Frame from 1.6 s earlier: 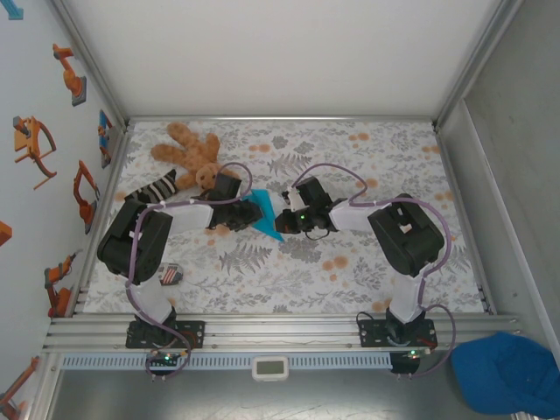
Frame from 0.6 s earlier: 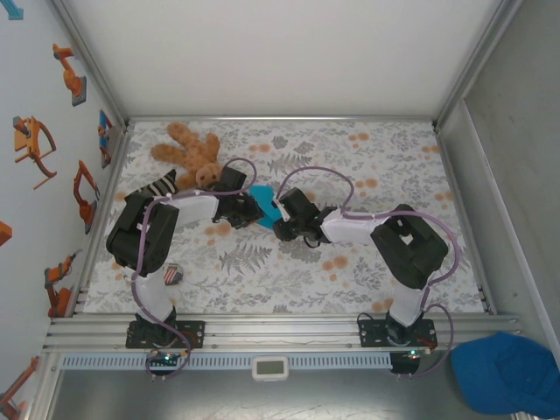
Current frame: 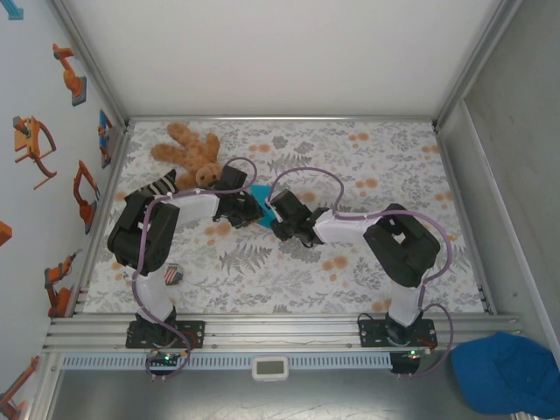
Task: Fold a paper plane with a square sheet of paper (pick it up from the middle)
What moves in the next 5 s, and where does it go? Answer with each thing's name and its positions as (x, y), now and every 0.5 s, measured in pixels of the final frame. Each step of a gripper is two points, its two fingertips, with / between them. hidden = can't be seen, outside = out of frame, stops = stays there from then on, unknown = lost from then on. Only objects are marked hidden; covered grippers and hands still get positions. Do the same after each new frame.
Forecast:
robot's right gripper: (276, 225)/(283, 220) (279, 224)/(280, 224) (276, 228)/(277, 227) (274, 229)/(275, 229) (271, 230)/(271, 230) (272, 229)/(272, 229) (272, 229)/(272, 229) (272, 229)/(272, 229) (272, 229)/(272, 229) (275, 230)/(278, 230) (275, 232)/(276, 232)

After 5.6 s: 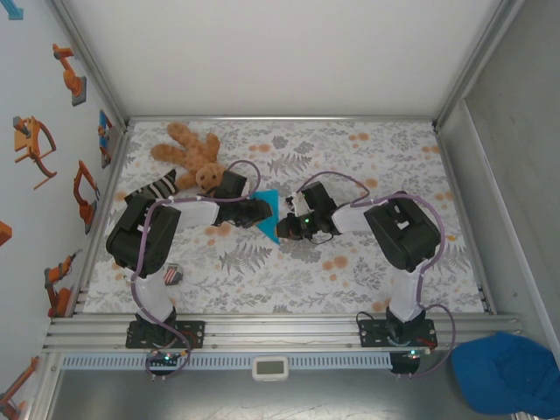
robot's left gripper: (263, 219)/(270, 216) (263, 219)/(271, 216) (263, 219)/(271, 216) (263, 219)/(271, 216) (263, 219)/(271, 215) (262, 220)/(271, 216) (262, 220)/(271, 216) (262, 220)/(272, 216) (262, 219)/(274, 214) (258, 209)/(273, 203) (267, 210)/(272, 208)

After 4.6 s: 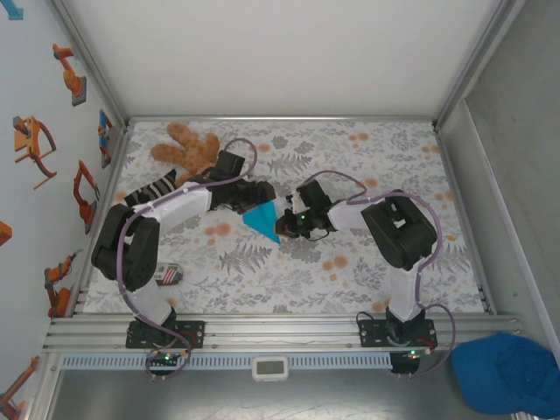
robot's left gripper: (258, 204)/(274, 199) (268, 212)/(272, 210) (271, 218)/(274, 216) (269, 216)/(272, 215) (275, 211)/(277, 209) (270, 215)/(272, 213) (270, 214)/(272, 213) (268, 213)/(269, 212) stops

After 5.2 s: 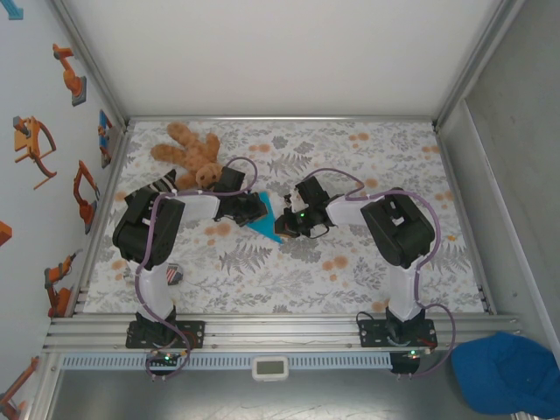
robot's left gripper: (266, 215)/(267, 214) (266, 215)/(267, 214) (266, 215)/(267, 215) (266, 215)/(267, 215) (266, 215)/(267, 215) (266, 215)/(266, 215) (266, 216)/(266, 215) (266, 217)/(267, 216) (266, 217)/(267, 216) (267, 217)/(267, 216) (278, 218)/(279, 218)
robot's right gripper: (274, 233)/(275, 233) (285, 229)/(292, 232) (273, 220)/(273, 220) (268, 225)/(269, 225) (269, 229)/(270, 229) (273, 234)/(273, 234) (279, 241)/(279, 241) (285, 247)/(285, 247) (271, 229)/(271, 229) (273, 236)/(274, 236) (292, 241)/(292, 241)

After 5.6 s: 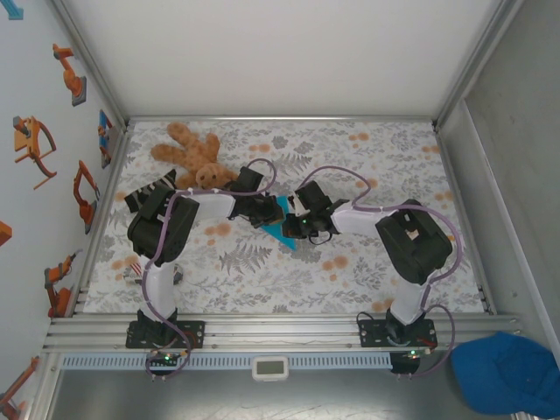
teal folded paper: (277, 220) (277, 220) (277, 220) (277, 220) (276, 219) (276, 219) (276, 218) (276, 218) (276, 218) (275, 212) (274, 199)
robot's left gripper: (283, 219)/(283, 219) (282, 218)/(283, 218) (284, 223)/(284, 223) (283, 224)/(284, 224) (270, 209)/(271, 209) (258, 198)/(259, 198) (242, 177)/(250, 174) (238, 207)/(252, 198) (247, 207)/(260, 198) (247, 206)/(259, 197) (257, 194)/(267, 184)
robot's right gripper: (283, 233)/(283, 233) (286, 235)/(286, 235) (286, 235)/(286, 235) (286, 235)/(286, 235) (286, 234)/(286, 234) (286, 233)/(286, 233) (282, 218)/(287, 219) (283, 206)/(291, 209) (279, 207)/(286, 210) (281, 207)/(281, 208) (286, 173)/(286, 173)

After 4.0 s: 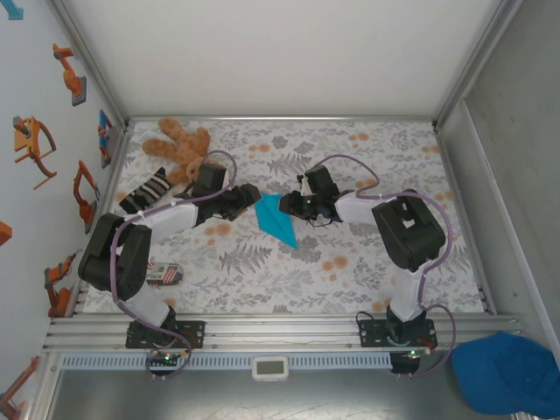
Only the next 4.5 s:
teal folded paper: (276, 218) (275, 212) (274, 199) (275, 173) (276, 161) (276, 163) (261, 168) (239, 178) (244, 186) (257, 193)
robot's left gripper: (247, 207)/(260, 198) (247, 206)/(259, 197) (257, 195)/(266, 184) (275, 178)/(281, 172) (277, 171)/(280, 168) (277, 170)/(278, 170) (266, 177)/(267, 177) (244, 183)/(245, 183) (249, 193)/(250, 193) (260, 203)/(262, 205)
robot's right gripper: (279, 207)/(287, 210) (281, 207)/(281, 208) (286, 174)/(286, 174) (285, 155)/(285, 155) (286, 153)/(286, 153) (286, 153)/(286, 153) (312, 162)/(323, 169) (352, 173)/(372, 180) (363, 177)/(384, 184) (365, 178)/(384, 185)

